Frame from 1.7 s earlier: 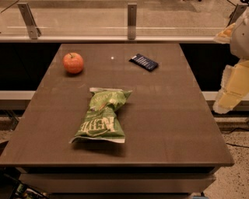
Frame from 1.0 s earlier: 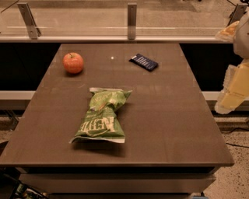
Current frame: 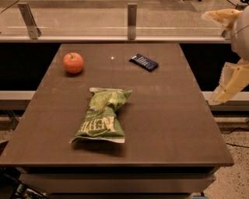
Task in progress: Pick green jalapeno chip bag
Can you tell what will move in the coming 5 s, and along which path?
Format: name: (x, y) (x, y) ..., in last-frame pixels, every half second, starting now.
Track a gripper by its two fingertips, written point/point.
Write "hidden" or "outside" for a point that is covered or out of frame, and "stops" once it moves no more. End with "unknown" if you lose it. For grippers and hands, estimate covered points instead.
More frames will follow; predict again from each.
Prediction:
robot gripper with yellow fingers: (202, 17)/(209, 103) (197, 13)/(207, 100) (192, 9)/(204, 97) (187, 7)/(202, 96) (174, 13)/(194, 101) (155, 22)/(183, 105) (138, 30)/(174, 104) (124, 40)/(167, 104) (113, 54)/(161, 107) (105, 63)/(160, 108) (98, 73)/(159, 110)

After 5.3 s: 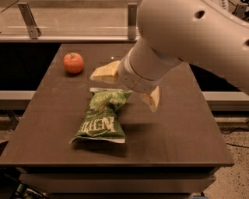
green jalapeno chip bag: (102, 116) (102, 116) (102, 116) (102, 116) (102, 116) (102, 116) (101, 116) (103, 114) (110, 106) (115, 97) (116, 85)
robot gripper with yellow fingers: (90, 79)/(154, 112) (87, 83)/(149, 115) (85, 85)/(147, 115) (91, 93)/(135, 114) (97, 101)/(124, 113) (101, 107)/(115, 112) (102, 107)/(115, 111) (103, 104)/(117, 108) (109, 96)/(124, 99) (114, 86)/(129, 88) (115, 74)/(132, 76)

